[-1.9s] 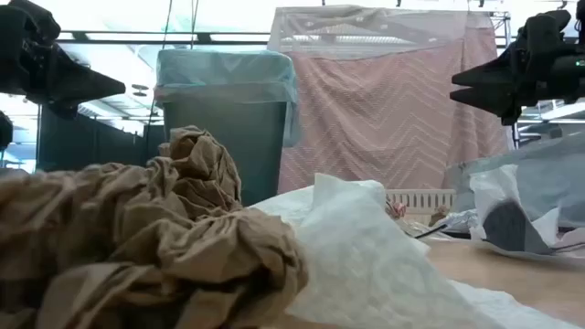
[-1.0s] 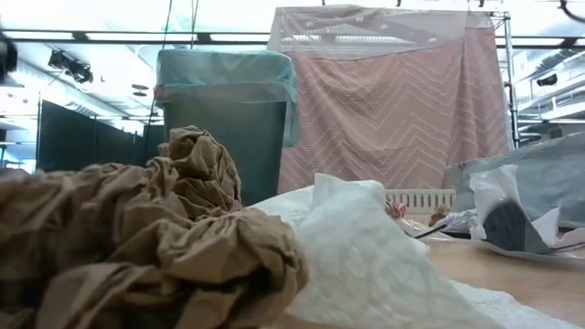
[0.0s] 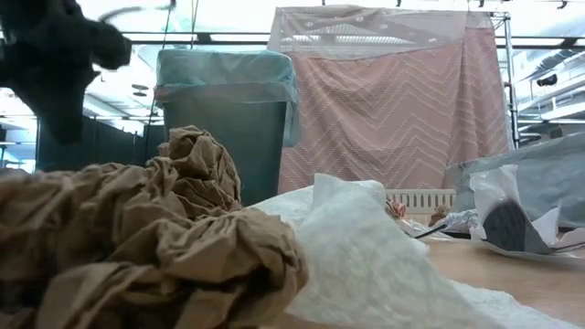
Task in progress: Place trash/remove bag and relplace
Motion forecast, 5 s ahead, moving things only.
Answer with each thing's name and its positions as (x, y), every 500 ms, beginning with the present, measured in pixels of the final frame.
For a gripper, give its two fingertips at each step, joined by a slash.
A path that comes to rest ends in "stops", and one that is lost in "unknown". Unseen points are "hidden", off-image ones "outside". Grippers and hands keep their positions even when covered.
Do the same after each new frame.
black zip tie: hidden hidden hidden hidden (178, 44) hidden hidden hidden hidden hidden (229, 27)
robot's left gripper: (68, 146)/(74, 145) (61, 190)/(81, 185) (56, 225)/(75, 225) (72, 214)/(72, 214) (100, 99)/(101, 99) outside outside outside outside outside (248, 4)/(248, 4)

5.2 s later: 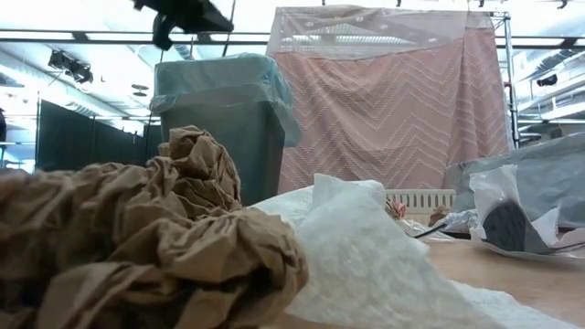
black zip tie: (229, 27) (219, 42) hidden hidden hidden hidden hidden hidden hidden hidden hidden
torn white printed wrapper: (517, 219) (517, 219) (517, 219) (517, 219) (517, 219) (517, 219) (517, 219) (517, 219) (514, 221) (510, 224) (506, 227)
robot's left gripper: (232, 28)/(232, 28) (220, 63)/(220, 62) (220, 63)/(224, 59) (221, 53)/(227, 48) outside (185, 120)/(183, 110) (199, 181)/(201, 176) (202, 200)/(204, 198) (204, 237)/(205, 237) (246, 164)/(246, 164) (184, 198)/(188, 196)

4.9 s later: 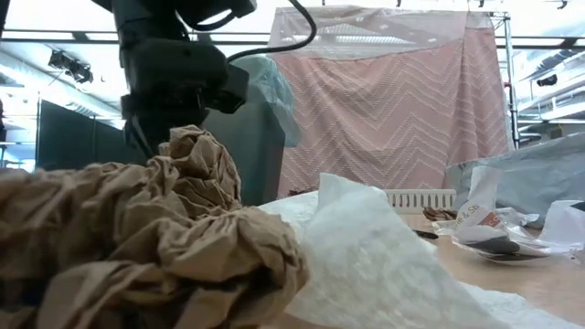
black zip tie: hidden hidden hidden hidden (170, 31) (188, 28) (221, 23) (242, 32) (243, 58) hidden hidden
robot's left gripper: (182, 198)/(184, 196) (195, 202)/(207, 199) (187, 228)/(197, 226) (197, 216)/(198, 216) (273, 59)/(273, 59) outside outside (249, 5)/(249, 5) (252, 38)/(254, 37) outside outside
robot's right gripper: outside outside outside outside outside outside outside outside outside outside (429, 55)/(423, 83)

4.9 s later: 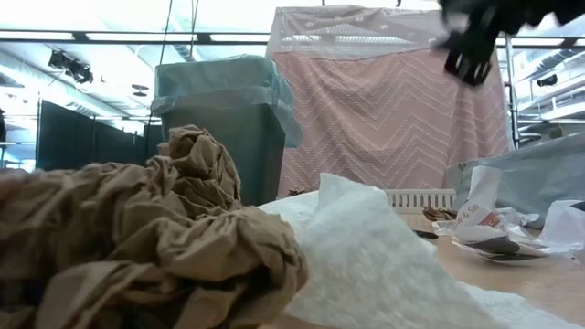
black zip tie: (413, 233) (413, 233) (413, 233) (410, 231) (408, 180) (408, 106) (354, 47) (319, 48) (302, 46) (278, 60) (269, 85)
robot's left gripper: outside outside outside outside outside outside outside outside (156, 16)/(159, 11) (166, 9)/(171, 4) (168, 8)/(173, 3)
robot's right gripper: (444, 18)/(433, 49) (361, 156)/(368, 173) (336, 207)/(346, 208) (366, 228)/(372, 227) (393, 189)/(393, 189) (450, 99)/(450, 99) (369, 8)/(369, 8) (333, 47)/(333, 47) (321, 44)/(321, 44) (298, 47)/(298, 47) (280, 63)/(279, 62)

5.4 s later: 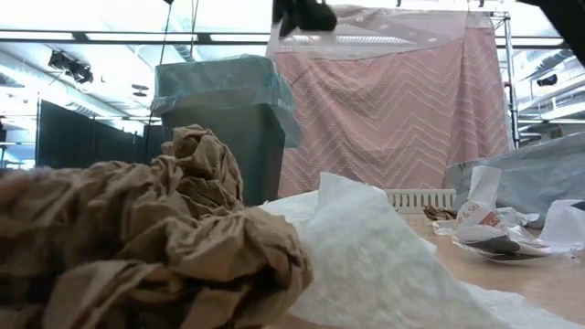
black zip tie: hidden hidden hidden hidden hidden hidden (395, 197) (375, 133) (350, 53) (327, 27) (305, 38)
robot's left gripper: (173, 1)/outside outside outside outside outside outside outside outside outside outside outside
robot's right gripper: (284, 37)/(277, 25) outside (417, 84)/(399, 97) (373, 167)/(366, 171) (368, 192)/(360, 193) (366, 239)/(360, 236) (387, 216)/(387, 216) (458, 75)/(458, 75) (357, 9)/(357, 9) (346, 8)/(346, 8) (320, 5)/(320, 5)

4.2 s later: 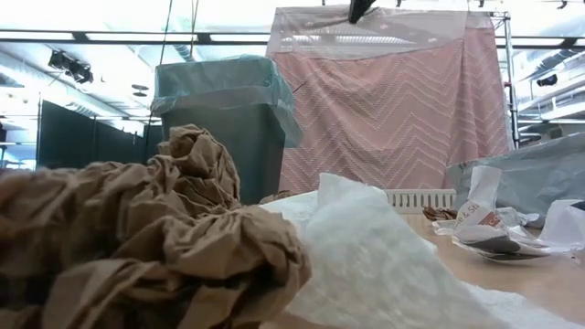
black zip tie: (340, 21) (318, 31) (296, 42) (277, 56) (274, 86) (271, 106) stops
robot's left gripper: outside outside outside outside outside outside (192, 26)/(197, 9) (206, 151)/(216, 141) (262, 197)/(274, 190) (300, 223)/(301, 223) (285, 145)/(285, 144)
robot's right gripper: (352, 21)/(352, 21) outside (315, 20)/(315, 20) (289, 43)/(289, 43) (285, 52)/(279, 45) outside outside outside outside outside outside

